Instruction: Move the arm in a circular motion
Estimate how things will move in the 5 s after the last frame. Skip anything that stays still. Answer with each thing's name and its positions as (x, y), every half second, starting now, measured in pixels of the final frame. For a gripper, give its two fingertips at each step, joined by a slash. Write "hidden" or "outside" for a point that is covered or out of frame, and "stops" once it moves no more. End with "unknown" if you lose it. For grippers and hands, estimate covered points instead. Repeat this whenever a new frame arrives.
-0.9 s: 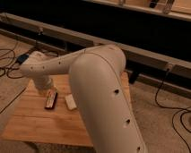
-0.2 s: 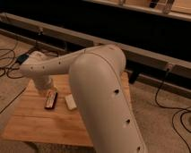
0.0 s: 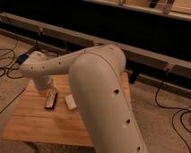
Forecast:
robot's right gripper: (41, 98)/(58, 93) (41, 98)/(58, 93) (41, 98)/(58, 93) (40, 100)/(57, 94) (31, 118)/(50, 107) (50, 121)/(69, 113) (66, 102)/(84, 98) (55, 89)/(73, 85) (26, 100)/(45, 90) (15, 127)/(35, 111) (46, 126)/(65, 116)

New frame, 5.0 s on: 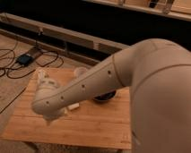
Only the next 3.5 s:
robot's right gripper: (46, 126)/(65, 116) (70, 104)/(88, 100) (61, 88)/(78, 83) (31, 97)/(49, 87) (17, 123)/(35, 107) (43, 126)/(62, 114) (65, 111)/(84, 105) (66, 102)/(84, 97)

